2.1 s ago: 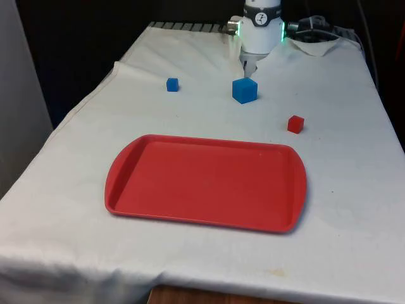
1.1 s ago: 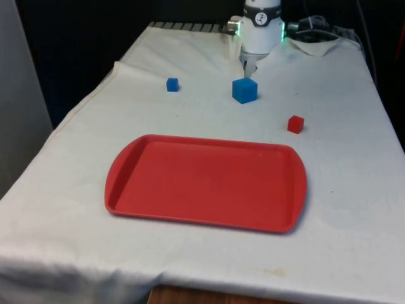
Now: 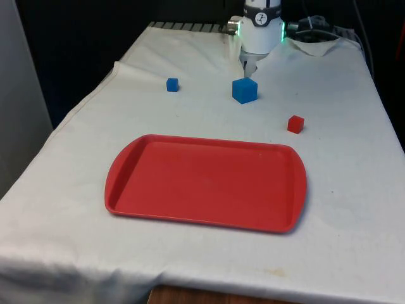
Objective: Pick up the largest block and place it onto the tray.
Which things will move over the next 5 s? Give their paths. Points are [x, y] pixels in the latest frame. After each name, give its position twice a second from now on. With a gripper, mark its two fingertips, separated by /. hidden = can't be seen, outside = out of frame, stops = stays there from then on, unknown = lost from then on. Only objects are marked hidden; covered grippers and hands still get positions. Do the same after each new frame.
gripper: [224, 6]/[268, 6] [223, 16]/[265, 18] [226, 36]/[265, 36] [226, 53]/[263, 54] [224, 63]/[258, 66] [221, 74]/[253, 77] [220, 83]/[249, 86] [223, 82]/[252, 88] [226, 81]/[255, 91] [227, 84]/[252, 94] [230, 87]/[247, 96]

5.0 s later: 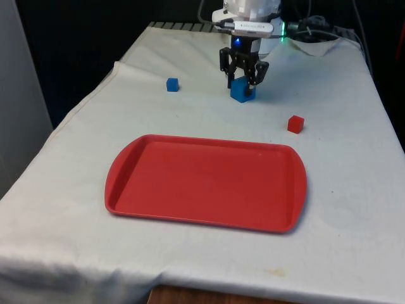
large blue cube: [243, 89] [245, 87] [247, 84] [249, 81] [244, 87] [239, 93] [230, 104] [222, 117] [219, 134] [217, 152] [217, 168]
gripper: [230, 87]/[247, 96] [232, 83]/[250, 91] [234, 78]/[253, 86] [236, 73]/[256, 81] [231, 78]/[252, 87] [227, 82]/[248, 94] [217, 92]/[240, 105] [209, 104]/[232, 118] [206, 122]/[231, 136] [204, 136]/[235, 152] [201, 145]/[243, 162]

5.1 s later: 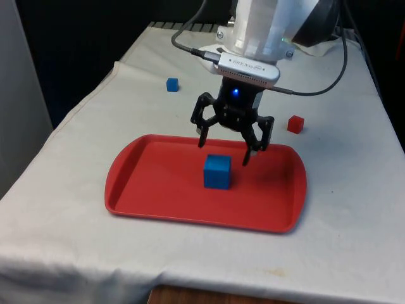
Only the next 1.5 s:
gripper: [201, 146]/[244, 165] [199, 137]/[244, 155] [197, 117]/[243, 134] [195, 97]/[242, 112]

